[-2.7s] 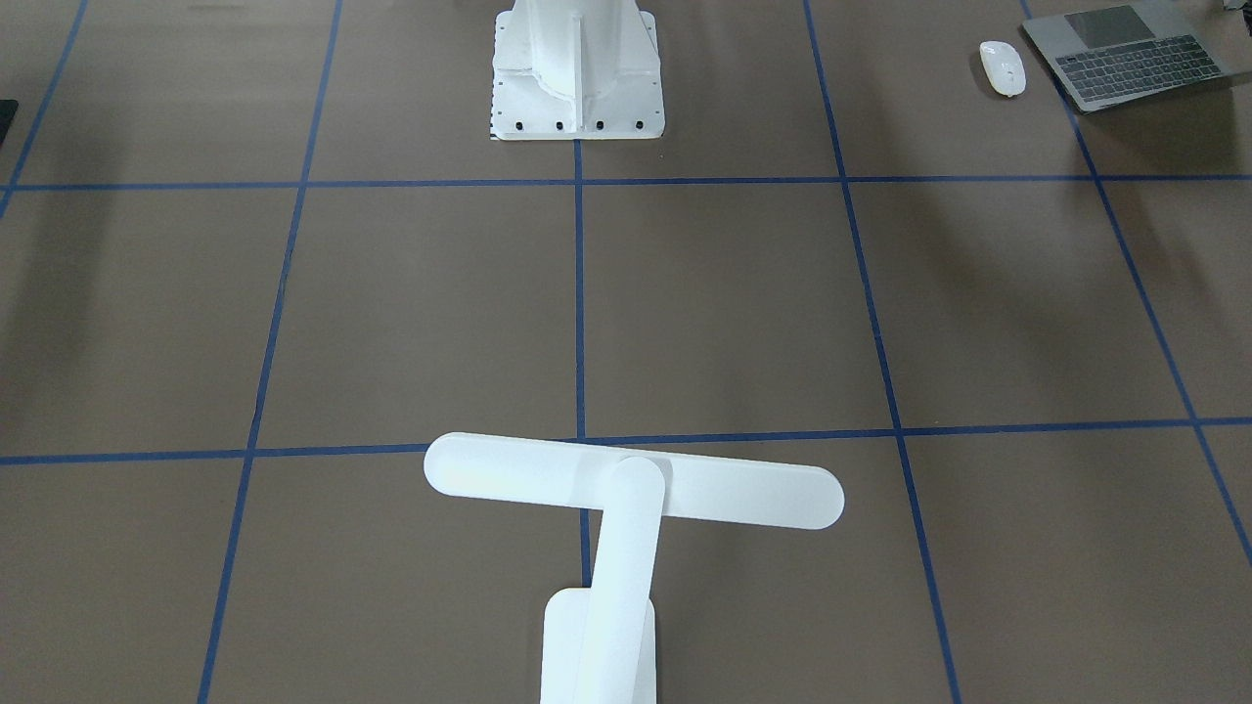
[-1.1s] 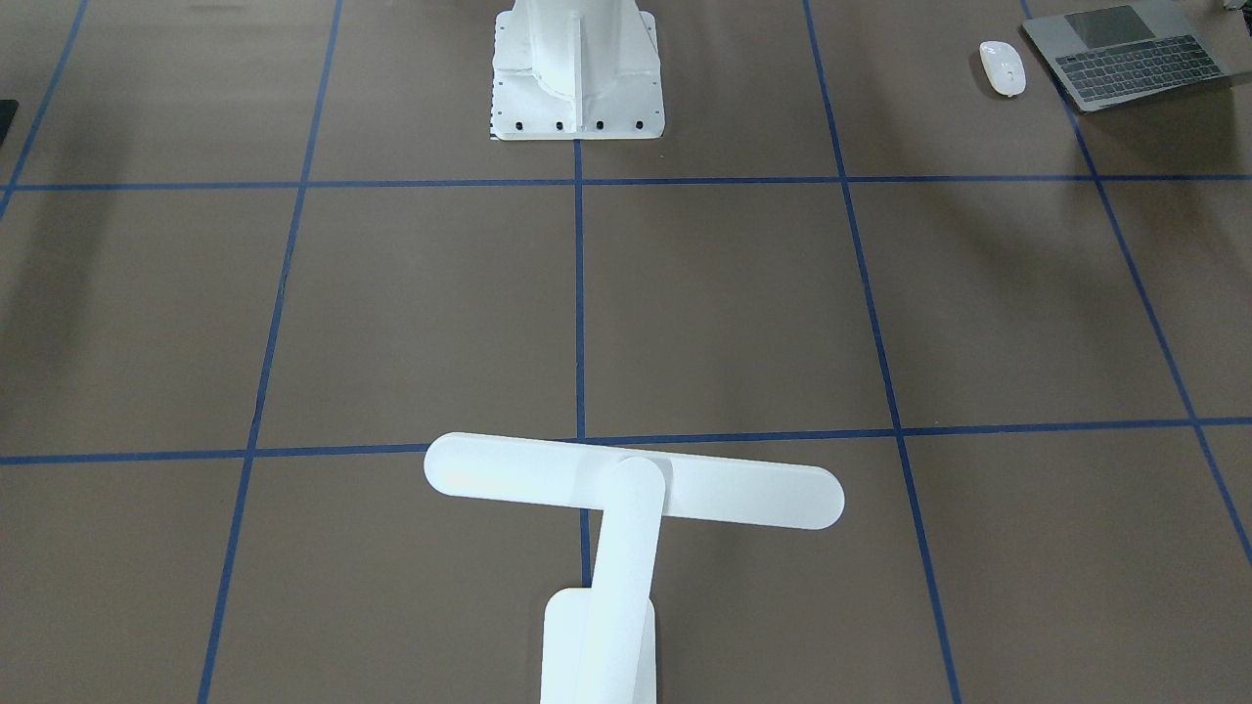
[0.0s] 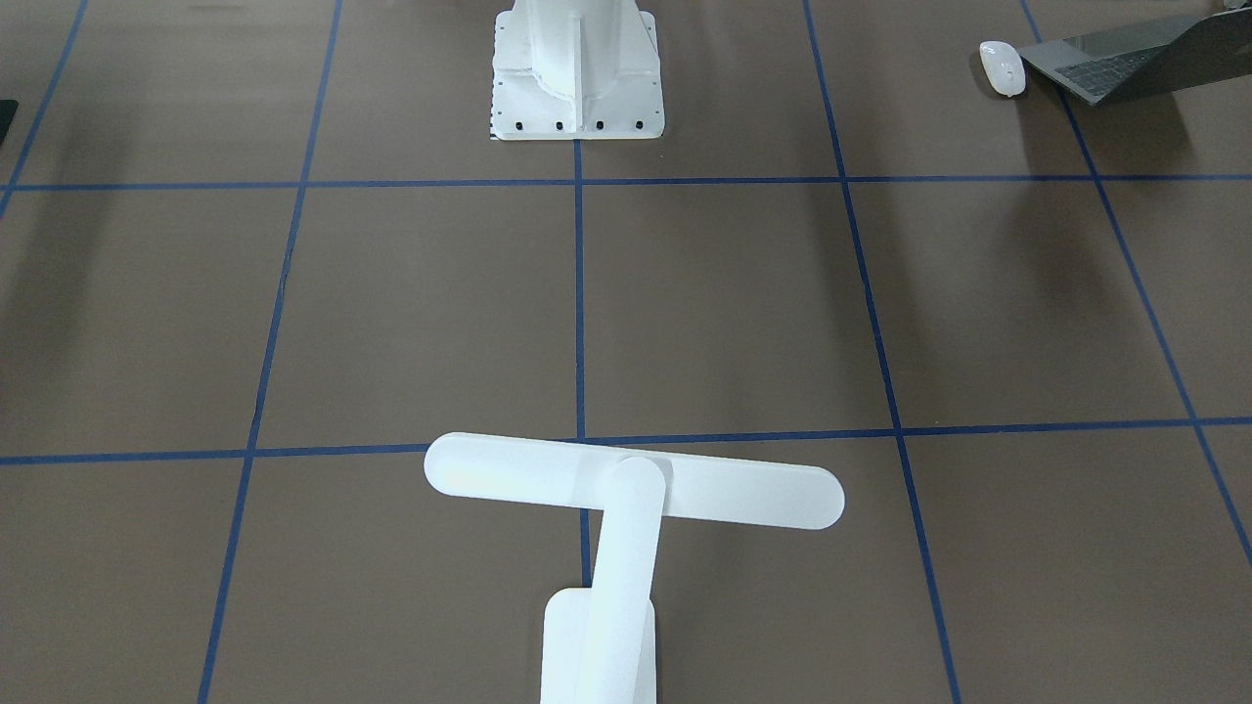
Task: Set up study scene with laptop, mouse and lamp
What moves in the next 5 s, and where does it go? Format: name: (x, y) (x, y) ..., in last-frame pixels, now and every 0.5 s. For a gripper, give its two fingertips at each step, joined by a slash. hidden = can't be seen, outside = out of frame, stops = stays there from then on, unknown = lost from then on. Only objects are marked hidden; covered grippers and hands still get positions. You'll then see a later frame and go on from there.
grey laptop: (1148, 57) (1179, 60) (1208, 63) (1182, 94) (1057, 112) (919, 128) (813, 151) (764, 185) (732, 215) (729, 237) (726, 258)
robot's left gripper: outside outside outside outside (1216, 57)/(1218, 63) (1009, 94)/(1010, 100) (863, 124)/(862, 130) (823, 160)/(822, 166) (811, 220)/(811, 226) (810, 254)/(811, 259) (810, 287)/(810, 292)

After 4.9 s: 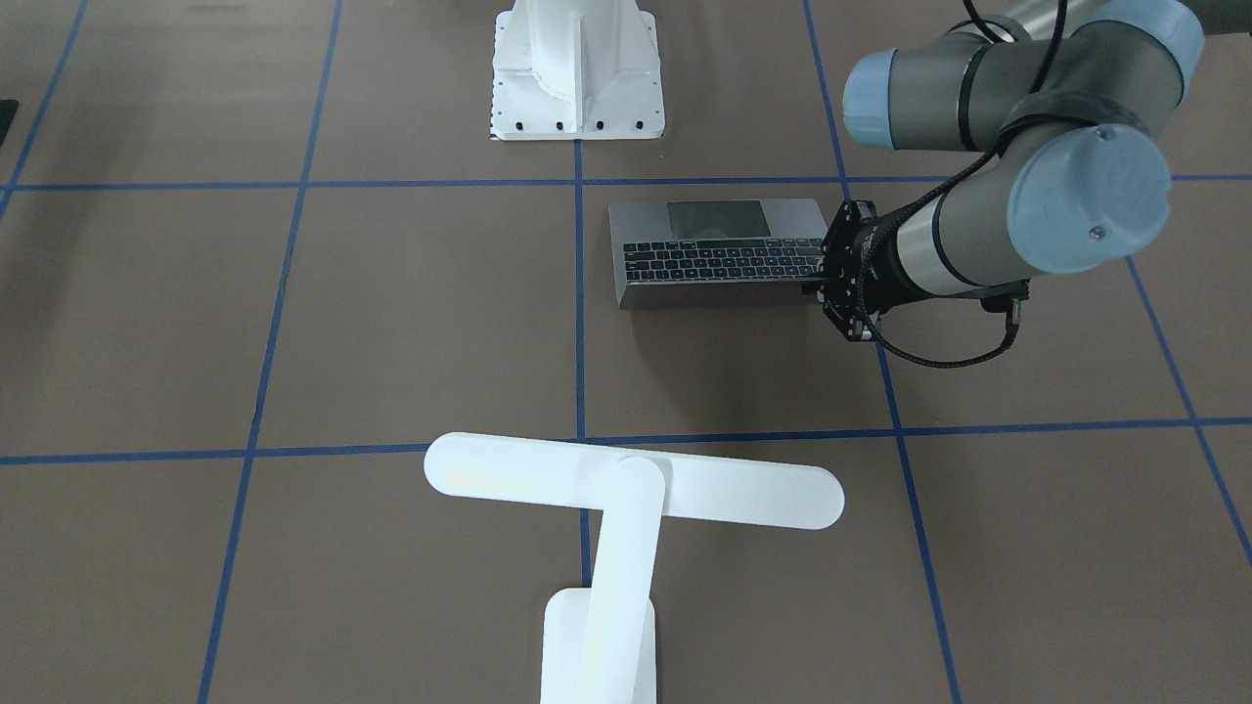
grey laptop: (726, 256) (728, 270) (730, 281) (730, 287) (730, 298) (732, 312) (736, 326) stops
robot's left gripper: (809, 282)/(810, 288) (812, 323)/(812, 328) (812, 336)/(812, 341) (805, 344)/(805, 349) (806, 359)/(806, 364) (809, 372)/(809, 377) (808, 373)/(809, 391) (812, 343)/(813, 419) (858, 348)/(863, 438) (934, 327)/(929, 405) (1001, 296)/(970, 347)

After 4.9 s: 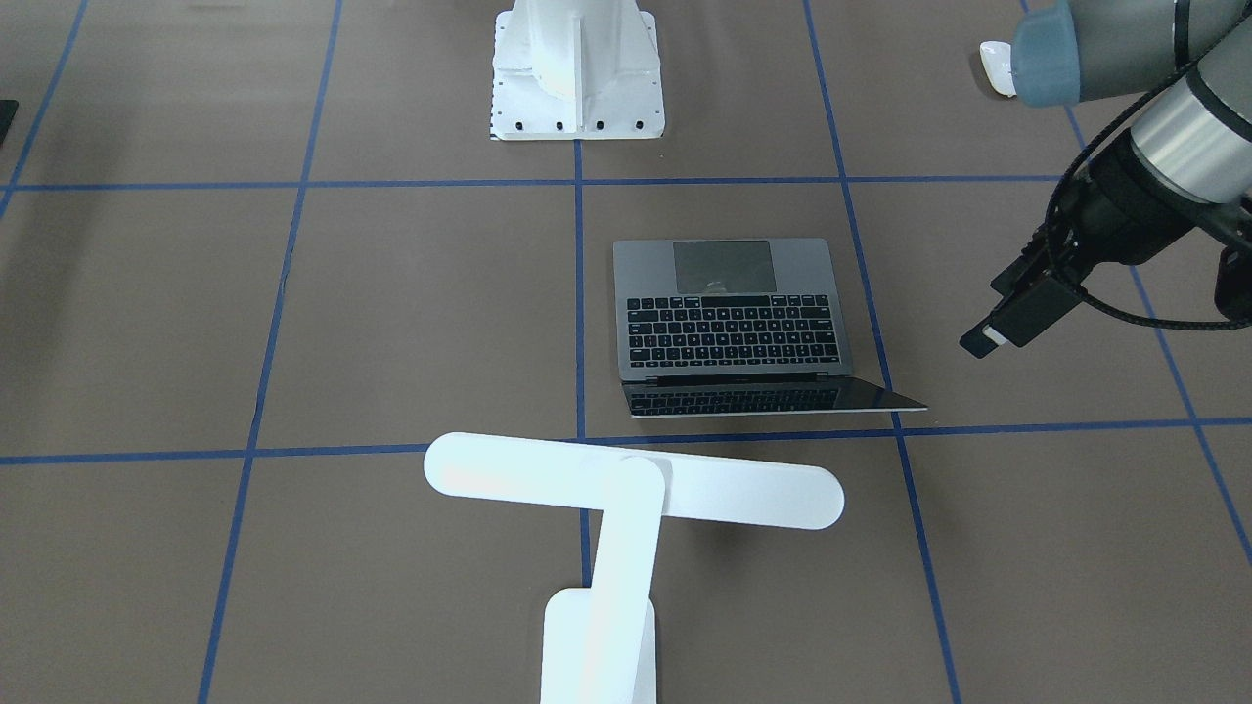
robot's left gripper: (995, 297)/(967, 351) (1053, 304)/(1002, 335) (1089, 303)/(1030, 323) (1120, 307)/(1053, 319) (1125, 300)/(1055, 309) (1122, 297)/(1052, 304) (1120, 294)/(1050, 299) (1121, 290)/(1049, 295) stops

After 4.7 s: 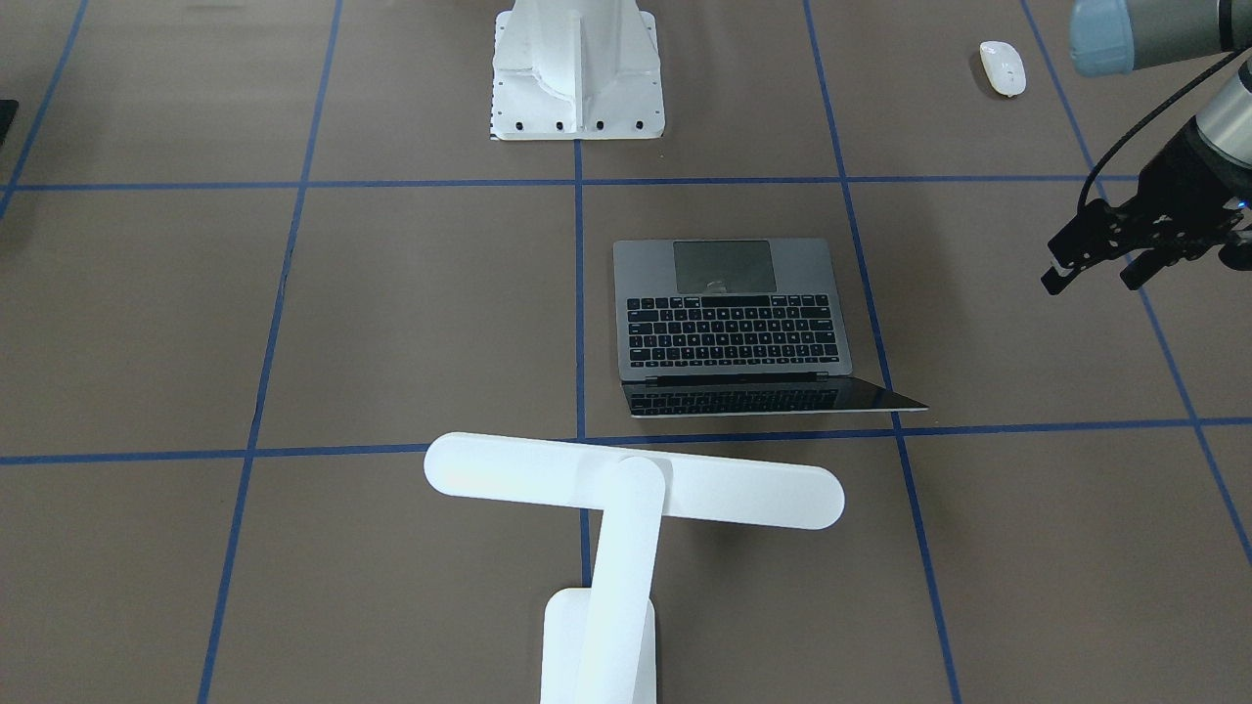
black mouse pad: (4, 119) (5, 122) (6, 126) (8, 129) (20, 148) (34, 168) (115, 184) (237, 197) (332, 219) (410, 247) (441, 287)
robot's left gripper: (1124, 285)/(1050, 288) (1124, 284)/(1050, 288) (1123, 283)/(1049, 286) (1125, 282)/(1051, 286) (1136, 273)/(1064, 279) (1155, 260)/(1082, 261) (1168, 254)/(1094, 253) (1171, 256)/(1096, 256) stops
robot's right gripper: outside outside outside outside outside (8, 150)/(8, 150) (79, 157)/(79, 157) (242, 177)/(242, 177) (368, 199)/(368, 199) (428, 235)/(428, 235) (457, 281)/(456, 281)

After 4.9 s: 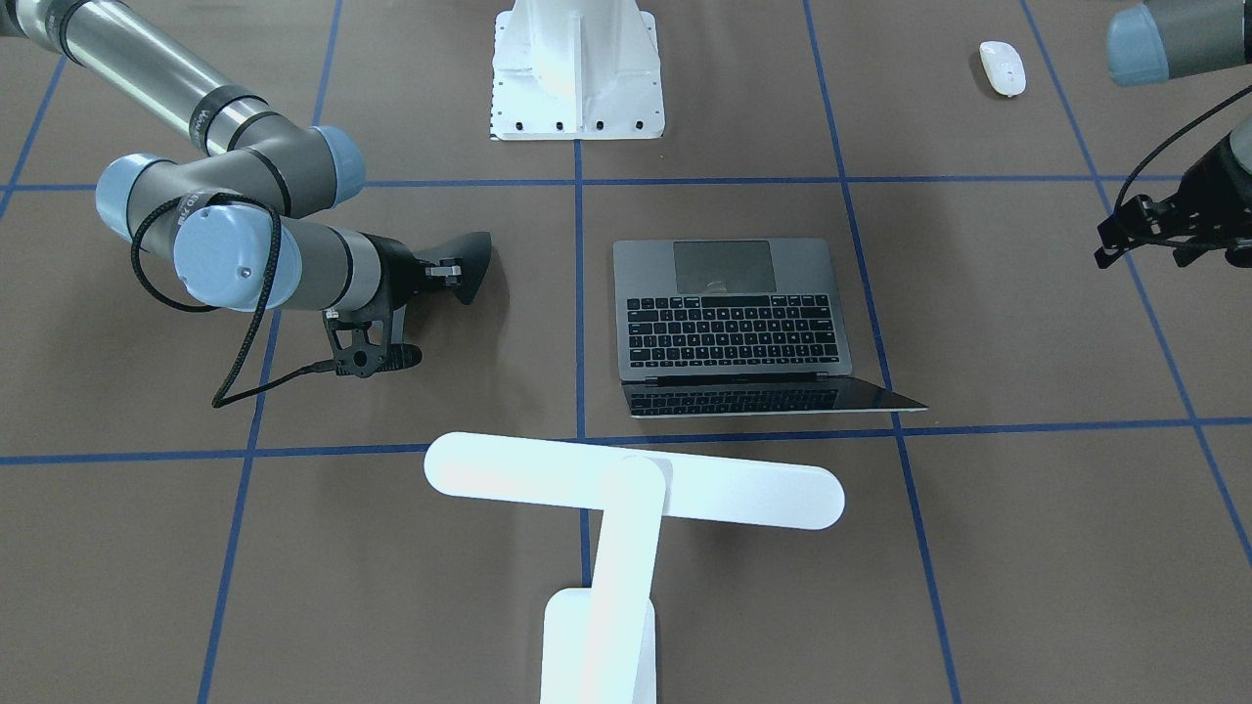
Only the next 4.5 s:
black mouse pad: (438, 286) (465, 301) (477, 308) (479, 310) (482, 312) (491, 314) (506, 316) stops
robot's right gripper: (454, 278)/(454, 278) (489, 296)/(489, 296) (509, 306)/(509, 306) (524, 316)/(524, 316) (526, 323)/(525, 323) (524, 327)/(523, 327) (545, 328)/(545, 328) (539, 329)/(539, 329) (533, 330)/(533, 330) (545, 332)/(545, 332)

